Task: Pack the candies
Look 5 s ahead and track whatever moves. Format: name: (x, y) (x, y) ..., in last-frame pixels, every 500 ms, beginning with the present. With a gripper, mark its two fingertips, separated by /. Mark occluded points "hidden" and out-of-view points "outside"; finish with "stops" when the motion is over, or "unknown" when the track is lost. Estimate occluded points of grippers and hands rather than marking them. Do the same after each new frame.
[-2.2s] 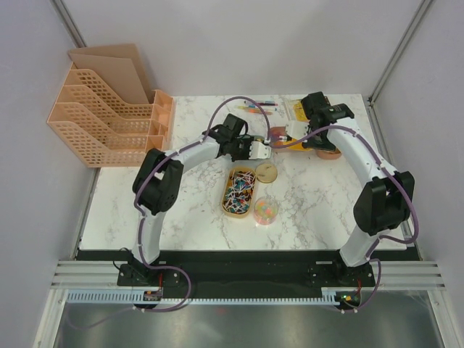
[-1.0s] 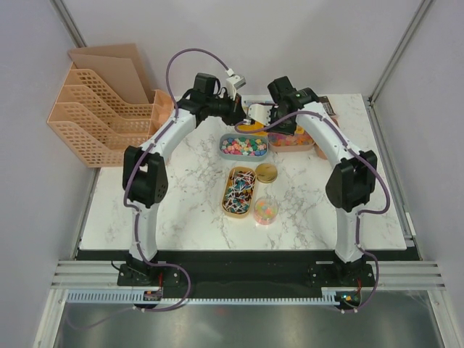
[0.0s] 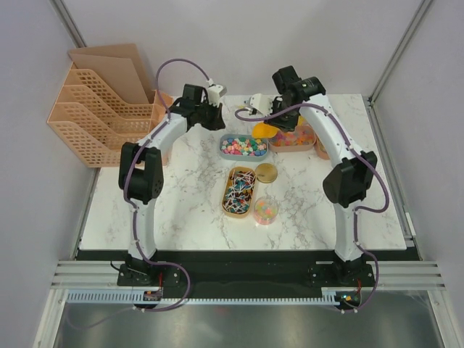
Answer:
yellow scoop: (276, 128) (279, 137) (276, 141) (269, 143) (265, 144) stops
robot's left gripper: (224, 126)/(224, 126) (214, 141)/(214, 141) (217, 145)/(217, 145) (220, 150)/(220, 150) (222, 153)/(222, 153) (223, 154)/(223, 154) (223, 154)/(223, 154) (224, 154)/(224, 154) (218, 151)/(224, 153) (213, 148)/(219, 150) (210, 148)/(216, 151)
robot's right gripper: (284, 131)/(285, 125) (290, 144)/(291, 138) (290, 139)/(289, 134) (284, 141)/(284, 135) (282, 143)/(281, 138) (276, 144)/(276, 138) (272, 145)/(271, 140) (274, 150)/(273, 145) stops

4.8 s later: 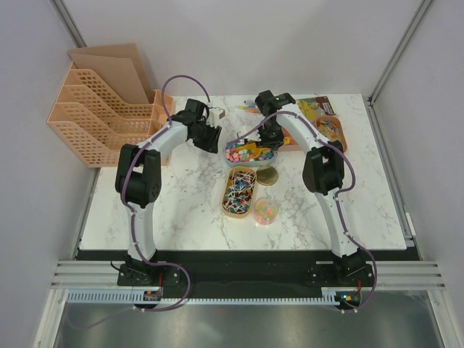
yellow scoop: (264, 146) (263, 147) (262, 148) (261, 148) (259, 150) (256, 151) (256, 142) (268, 145) (285, 162) (291, 179) (295, 192)
robot's left gripper: (210, 148)/(217, 151) (210, 149)/(216, 152) (208, 149)/(215, 152) (207, 147)/(213, 150) (204, 148)/(210, 151) (201, 146)/(207, 150) (199, 143)/(205, 147) (188, 131)/(195, 135) (188, 131)/(194, 135) (182, 127)/(195, 134) (179, 127)/(198, 137)
robot's right gripper: (274, 150)/(273, 145) (274, 150)/(272, 145) (274, 150)/(273, 145) (273, 152)/(272, 147) (272, 154)/(272, 149) (273, 160)/(273, 156) (271, 146)/(271, 142) (296, 155)/(295, 149) (310, 168)/(308, 162) (312, 178)/(309, 172) (318, 185)/(314, 179)

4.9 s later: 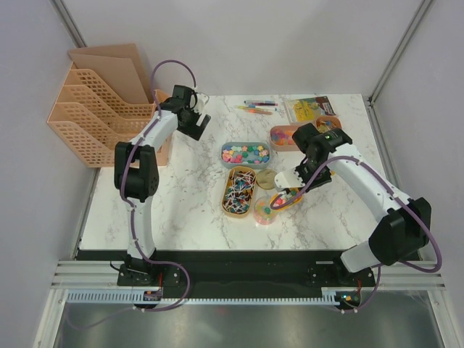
yellow scoop: (296, 193) (290, 185) (285, 177) (270, 156) (254, 131) (268, 135) (288, 143) (291, 146) (292, 145) (296, 144) (297, 144)
grey-blue tray of star candies: (246, 154) (246, 154) (246, 154) (246, 154) (246, 154) (246, 154) (246, 154) (246, 154) (247, 152) (248, 144) (248, 141)
tan tray of lollipops: (239, 192) (239, 192) (239, 192) (239, 192) (239, 192) (239, 192) (239, 192) (236, 190) (229, 182) (234, 171) (235, 167)
robot's left gripper: (179, 127)/(198, 137) (177, 126)/(196, 135) (184, 124)/(203, 132) (225, 130)/(225, 130) (234, 138)/(234, 138) (232, 138)/(232, 138) (217, 168)/(223, 175) (223, 177)/(229, 183) (228, 170)/(228, 170) (237, 154)/(237, 154) (243, 156)/(243, 156)
robot's right gripper: (318, 185)/(314, 180) (317, 180)/(313, 175) (315, 170)/(312, 164) (288, 141)/(288, 135) (266, 135)/(266, 128) (271, 136)/(271, 130) (300, 143)/(301, 136) (303, 149)/(304, 143) (304, 147)/(305, 141) (310, 148)/(311, 141) (310, 147)/(311, 141)

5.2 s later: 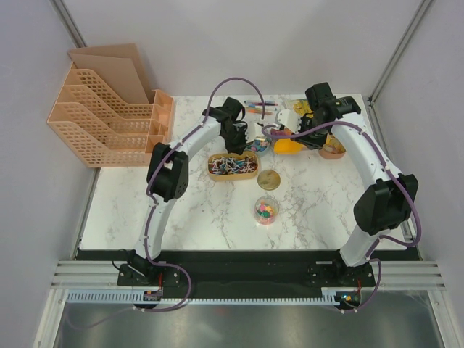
yellow scoop: (297, 144) (297, 144) (293, 140) (276, 149) (273, 150) (271, 154) (270, 158) (269, 161) (264, 163) (257, 162) (258, 162)
tan tray of lollipops: (233, 166) (237, 165) (238, 165) (238, 165) (238, 165) (244, 166) (250, 167) (250, 167) (251, 166) stops
gold jar lid: (269, 180) (270, 180) (270, 181) (270, 181) (270, 181) (273, 183) (278, 186) stops
robot's left gripper: (241, 153)/(241, 153) (246, 152)/(246, 152) (235, 127)/(240, 135) (197, 174)/(197, 174) (207, 167)/(207, 167) (222, 173)/(222, 173) (224, 173)/(224, 173) stops
robot's right gripper: (310, 147)/(311, 141) (310, 147)/(312, 141) (308, 140)/(308, 134) (286, 148)/(285, 142) (286, 146)/(285, 140) (289, 147)/(287, 141) (290, 147)/(288, 142) (290, 153)/(288, 148) (287, 157)/(285, 152) (279, 158)/(278, 153) (279, 161)/(278, 156)

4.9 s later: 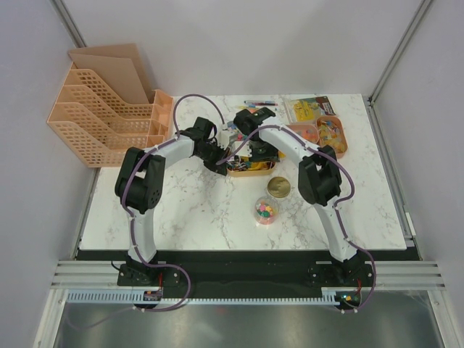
yellow scoop: (258, 162) (261, 162) (257, 162) (259, 156) (271, 165) (282, 186) (286, 198) (285, 200) (278, 188) (266, 164) (252, 148)
robot's left gripper: (226, 174)/(226, 174) (215, 170)/(222, 175) (204, 167)/(212, 171) (197, 162)/(205, 167) (191, 150)/(203, 156) (182, 149)/(202, 155) (179, 146)/(199, 151) (178, 141)/(198, 145) (181, 136)/(202, 140) (224, 142)/(224, 142) (233, 148)/(233, 148)
robot's right gripper: (278, 161)/(278, 155) (280, 165)/(280, 160) (277, 165)/(276, 160) (277, 160)/(277, 155) (296, 166)/(295, 160) (316, 187)/(313, 181) (316, 186)/(313, 180) (317, 180)/(314, 174) (320, 176)/(316, 170) (294, 161)/(294, 155) (274, 149)/(274, 143)

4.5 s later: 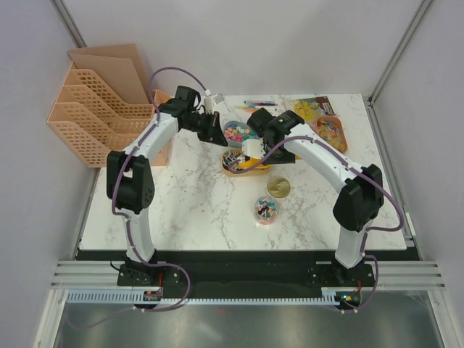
yellow scoop: (265, 162) (251, 147) (272, 141) (303, 137) (328, 139) (341, 144) (339, 145) (336, 139) (333, 140) stops
robot's left gripper: (227, 144)/(227, 144) (233, 149)/(233, 149) (237, 148)/(237, 148) (212, 131)/(224, 134) (210, 137)/(221, 140) (210, 137)/(220, 140) (209, 144)/(219, 146) (206, 144)/(217, 146) (206, 144)/(216, 146) (205, 149)/(215, 151) (199, 150)/(210, 153)
robot's right gripper: (292, 161)/(291, 155) (272, 148)/(273, 141) (265, 145)/(266, 139) (310, 134)/(314, 129) (346, 148)/(352, 143) (351, 151)/(357, 147) (346, 154)/(352, 151) (342, 147)/(348, 145) (341, 154)/(346, 151) stops

